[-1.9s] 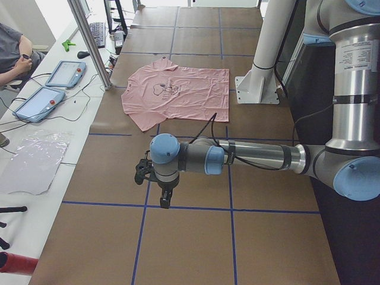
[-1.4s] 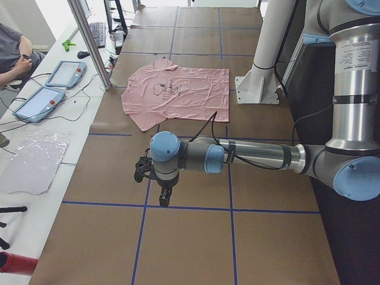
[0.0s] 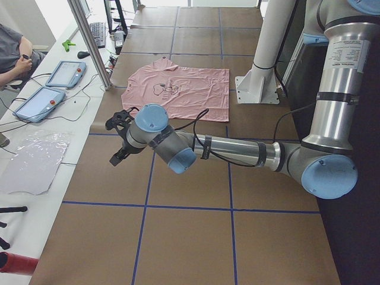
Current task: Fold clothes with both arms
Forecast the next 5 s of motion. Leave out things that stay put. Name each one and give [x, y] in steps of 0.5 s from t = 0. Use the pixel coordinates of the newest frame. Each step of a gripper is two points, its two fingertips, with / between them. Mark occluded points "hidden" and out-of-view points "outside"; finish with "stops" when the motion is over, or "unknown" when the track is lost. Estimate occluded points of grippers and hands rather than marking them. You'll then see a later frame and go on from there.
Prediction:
robot's left gripper: [117, 162]/[134, 148] [117, 151]/[133, 137] [120, 149]/[136, 135] stops
robot's right gripper: outside [163, 14]/[162, 10] [159, 38]/[160, 33] [163, 53]/[163, 49] [164, 58]/[164, 55] [164, 60]/[164, 56] [164, 60]/[164, 57] [164, 60]/[164, 58] [164, 59]/[164, 58] [160, 59]/[160, 59] [157, 65]/[158, 65]

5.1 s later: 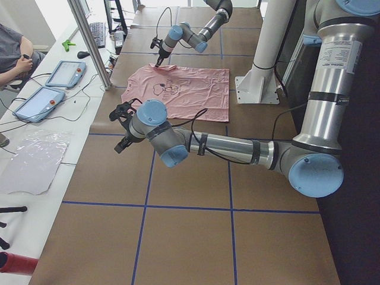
robot's left gripper: [121, 148]/[136, 135] [121, 149]/[136, 135] [121, 149]/[136, 135] [123, 147]/[137, 133] [128, 132]/[136, 119] [133, 130]/[137, 120] [141, 131]/[144, 123] [143, 133]/[146, 125] [143, 132]/[145, 127] [144, 125]/[144, 125] [143, 113]/[143, 113]
robot's right gripper: [157, 67]/[157, 67] [158, 71]/[158, 71] [157, 73]/[158, 71] [151, 65]/[152, 57] [150, 41]/[149, 34] [153, 33]/[152, 27] stops

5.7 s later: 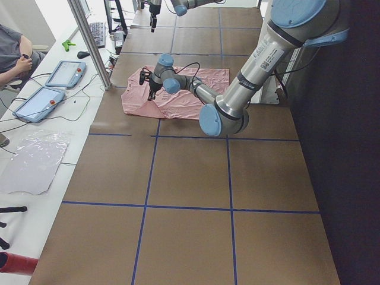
robot's left gripper: [150, 100]/[150, 100] [150, 99]/[150, 99] [151, 98]/[153, 90] [165, 96]/[168, 84] [185, 101]/[187, 89] [210, 113]/[210, 101] [225, 119]/[224, 110] [229, 120]/[228, 114] [229, 122]/[228, 116] [229, 123]/[228, 118] [229, 120]/[229, 120]
robot's right gripper: [153, 33]/[152, 27] [153, 33]/[152, 28] [154, 34]/[154, 29] [173, 48]/[174, 43] [204, 63]/[206, 58] [218, 66]/[219, 62] stops

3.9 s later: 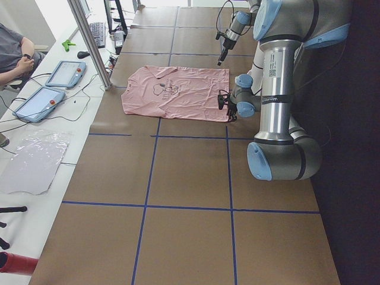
robot's left gripper: [229, 122]/[228, 115] [229, 123]/[228, 117] [229, 120]/[229, 120] [228, 119]/[228, 119] [228, 117]/[228, 117] [228, 116]/[228, 116] stops
robot's right gripper: [219, 66]/[220, 62] [219, 66]/[220, 62] [219, 66]/[220, 62] [221, 67]/[222, 63] [226, 69]/[228, 65] [227, 70]/[229, 66] [228, 71]/[230, 68] stops

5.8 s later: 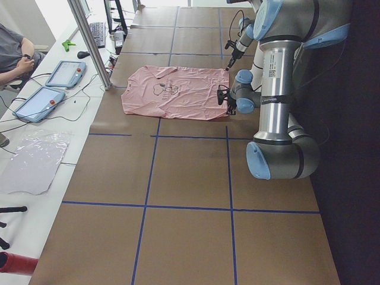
pink T-shirt: [176, 93] [180, 92] [183, 91] [181, 91] [177, 93] [172, 94] [170, 95] stops
robot's left gripper: [228, 114]/[228, 113] [231, 103]/[231, 103] [235, 77]/[235, 77] [215, 79]/[215, 79] [187, 86]/[187, 86] [168, 94]/[168, 94] [156, 107]/[156, 107] [152, 116]/[152, 115] [151, 114]/[151, 114] [150, 116]/[152, 109] [158, 114]/[163, 103]
robot's right gripper: [227, 71]/[227, 71] [225, 62]/[225, 62] [230, 43]/[230, 43] [218, 45]/[218, 44] [194, 47]/[194, 47] [176, 50]/[176, 50] [160, 61]/[160, 61] [156, 64]/[156, 64] [156, 64]/[156, 64] [156, 67]/[158, 63] [158, 63]/[161, 57]

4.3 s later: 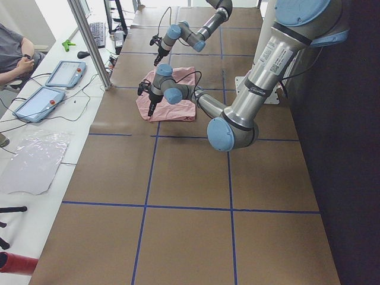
pink T-shirt: [167, 95] [167, 95] [167, 95] [167, 95] [167, 95] [166, 97] [162, 100] [154, 105] [152, 107] stops
robot's left gripper: [150, 116]/[151, 112] [153, 113]/[158, 103] [174, 117]/[177, 105] [188, 119]/[189, 112] [190, 120]/[191, 114] [189, 117]/[189, 117] [161, 125]/[161, 125] [126, 126]/[126, 126] [117, 128]/[119, 125] [115, 133]/[123, 122] [116, 133]/[124, 122]
robot's right gripper: [156, 66]/[158, 64] [157, 65]/[160, 58] [160, 61]/[163, 55] [160, 61]/[163, 54] [160, 61]/[163, 54] [161, 61]/[163, 55] [161, 62]/[163, 55] [161, 62]/[163, 56] [160, 63]/[163, 56] [155, 75]/[159, 69] [160, 82]/[164, 76]

